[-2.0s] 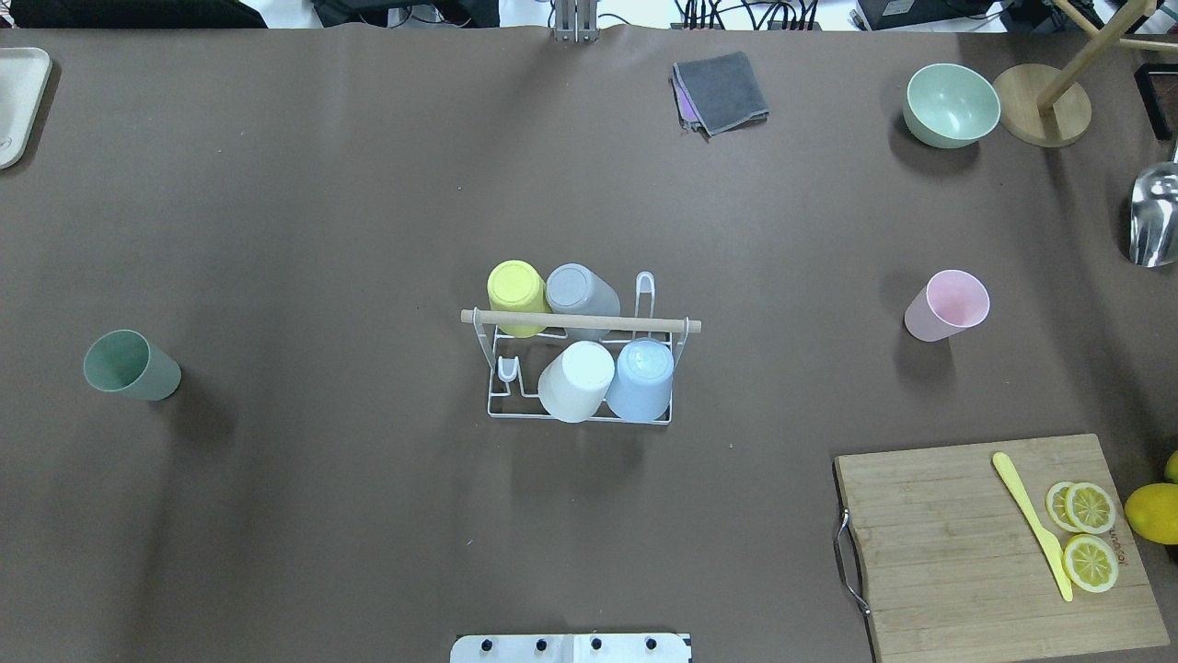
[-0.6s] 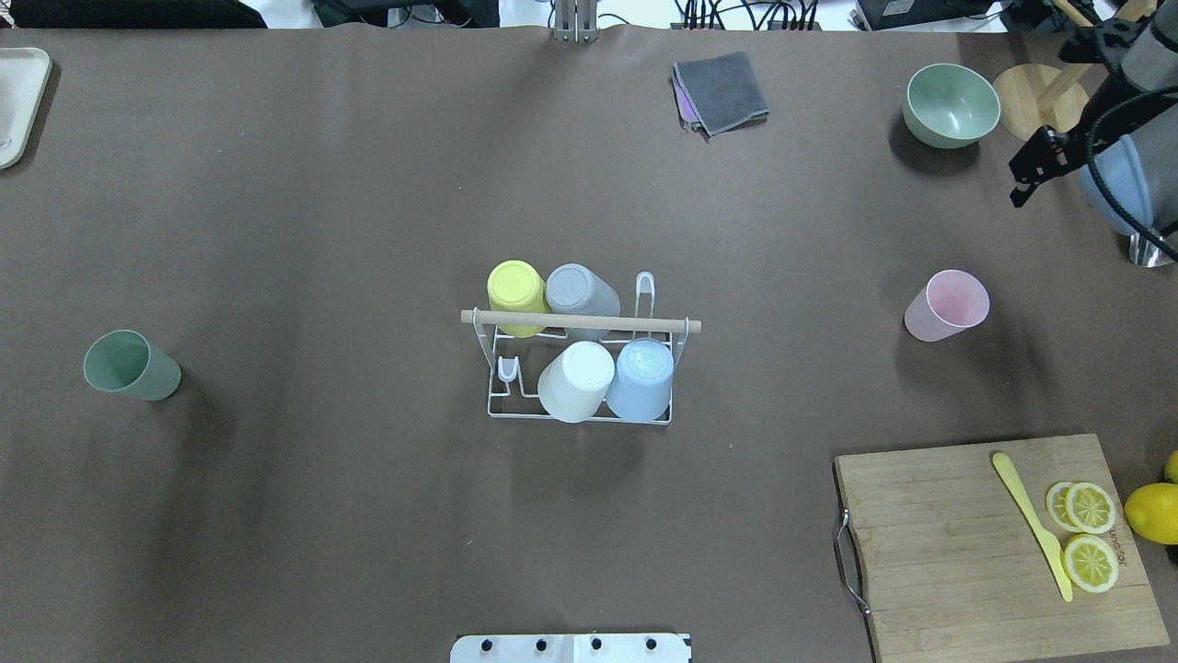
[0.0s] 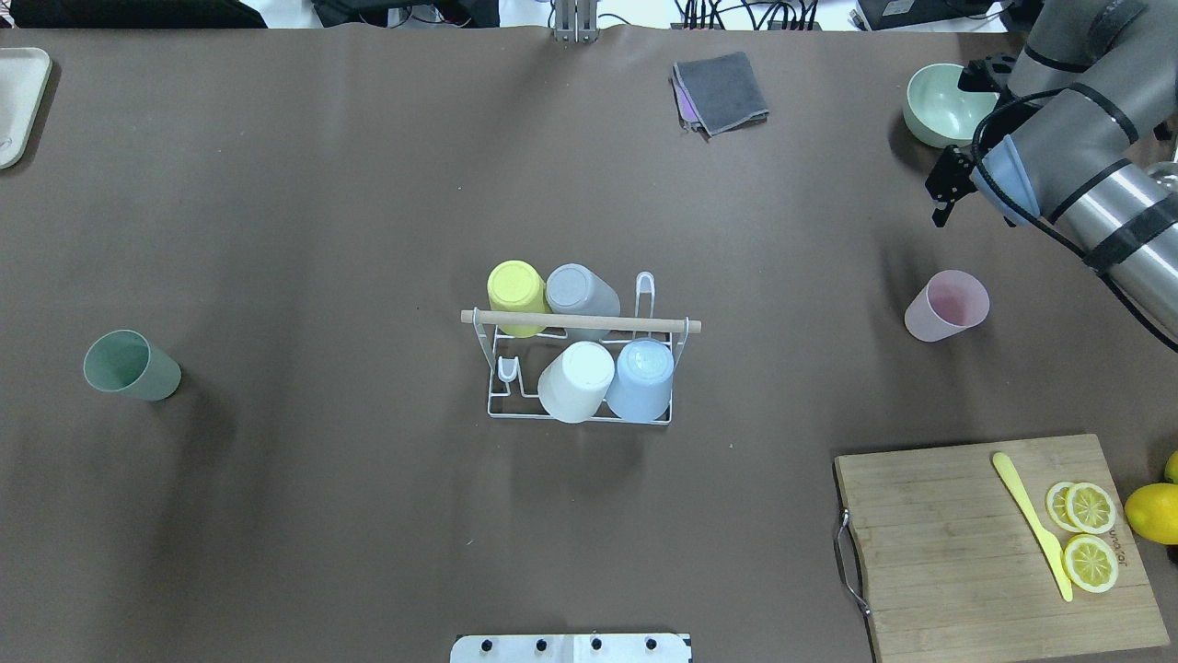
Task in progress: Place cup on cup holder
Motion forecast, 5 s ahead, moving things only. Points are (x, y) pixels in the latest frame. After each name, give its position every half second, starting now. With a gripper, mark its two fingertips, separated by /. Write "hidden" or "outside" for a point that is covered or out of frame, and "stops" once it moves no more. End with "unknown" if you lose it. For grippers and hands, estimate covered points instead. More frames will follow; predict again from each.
pink cup: (946, 306) (946, 306) (946, 306) (946, 306) (946, 306) (946, 306) (946, 306) (946, 306) (946, 304) (945, 291) (948, 258)
robot's left gripper: outside outside outside outside outside/(23, 103) outside/(50, 172) outside/(76, 230) (50, 233)/(129, 240) (91, 256)/(165, 260) (97, 288)/(172, 290) (106, 324)/(179, 325)
robot's right gripper: (909, 247)/(970, 249) (887, 265)/(945, 267) (878, 274)/(936, 275) (879, 288)/(937, 288) (869, 298)/(928, 301) (873, 310)/(932, 313) (872, 321)/(932, 323) (872, 331)/(930, 333) (873, 338)/(928, 341) (875, 340)/(918, 343) (877, 298)/(917, 300)

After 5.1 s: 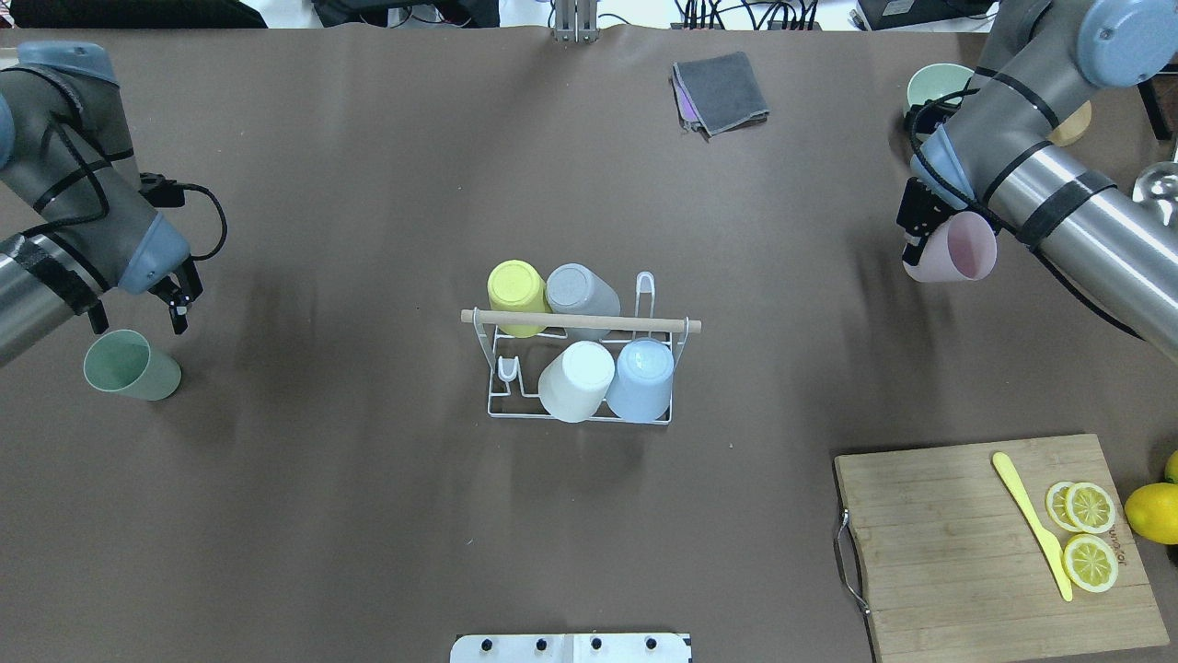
pink cup: (950, 249) (935, 195) (898, 145) (878, 130) (859, 115) (806, 127) (728, 159) (682, 187) (657, 221) (649, 251) (651, 257)
green cup: (131, 367) (131, 367) (131, 366) (131, 332) (131, 297) (139, 241) (154, 149) (167, 52) (203, 2) (273, 3) (356, 76)
robot's left gripper: (105, 328)/(179, 329) (101, 354)/(175, 355) (118, 381)/(181, 380) (132, 389)/(183, 388) (127, 341)/(179, 337) (143, 248)/(191, 241) (153, 145)/(200, 135) (165, 16)/outside outside outside (345, 34)/(387, 44)
robot's right gripper: (879, 288)/(917, 291) (870, 229)/(894, 232) (850, 172)/(852, 179) (870, 140)/(843, 127) (859, 142)/(831, 104) (786, 182)/(763, 132) (706, 202)/(686, 148) (666, 228)/(646, 175) (639, 260)/(618, 206) (631, 292)/(608, 238) (635, 295)/(612, 242)

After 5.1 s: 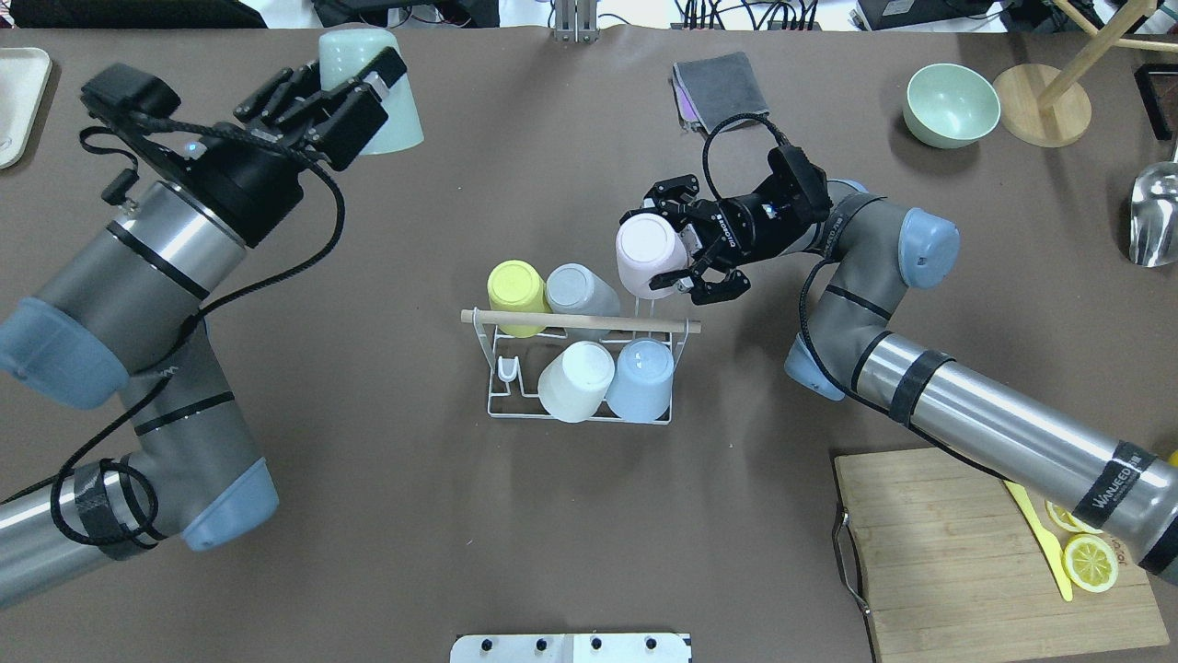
pink cup: (652, 256) (646, 300) stops
green cup: (370, 92) (429, 213) (457, 281) (485, 321) (495, 333) (494, 344) (502, 375) stops
robot's left gripper: (359, 57)/(401, 68) (413, 178)/(457, 191) (439, 244)/(487, 260) (467, 284)/(516, 302) (476, 294)/(525, 312) (474, 298)/(523, 316) (462, 294)/(522, 316) (442, 277)/(511, 300) (375, 161)/(451, 180) (260, 14)/(339, 36) outside
robot's right gripper: (637, 296)/(613, 239) (646, 291)/(615, 217) (668, 241)/(636, 167) (731, 190)/(686, 143) (819, 108)/(766, 132) (830, 128)/(820, 182) (821, 173)/(834, 228) (815, 182)/(843, 233) (855, 233)/(899, 266) (935, 269)/(988, 276) (992, 305)/(1037, 294)

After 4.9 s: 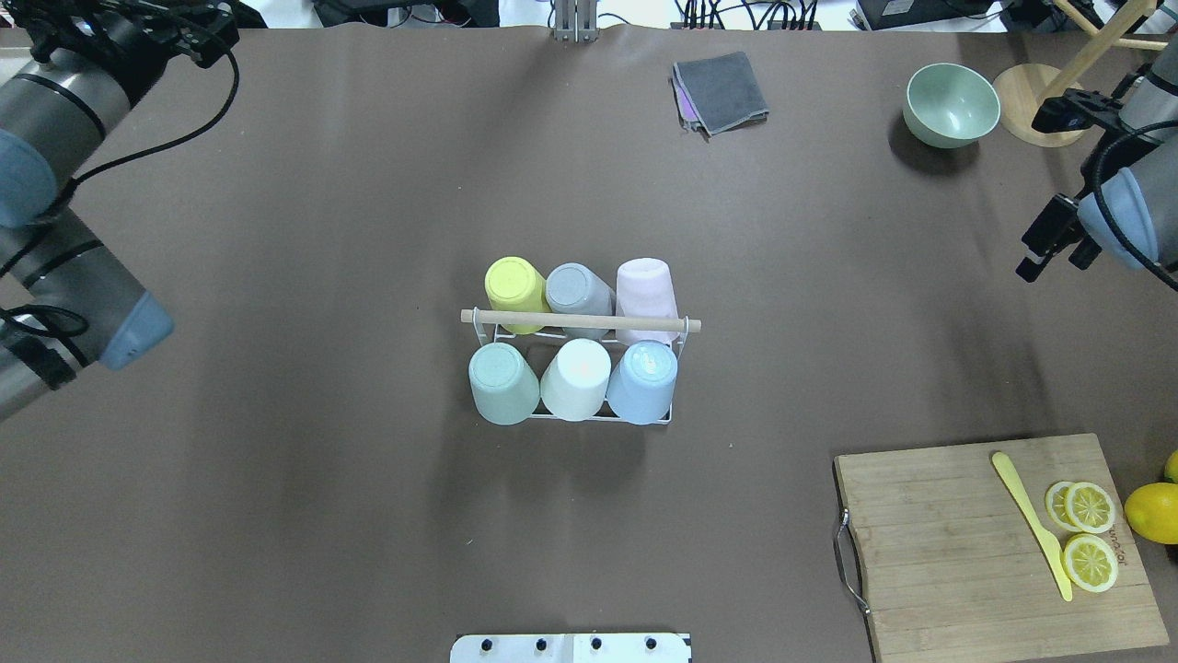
robot's left gripper: outside outside/(61, 10) outside outside outside outside outside outside outside outside outside
robot's right gripper: (985, 303)/(1030, 293) (1064, 300)/(1108, 289) (1170, 296)/outside outside outside outside outside outside outside outside outside

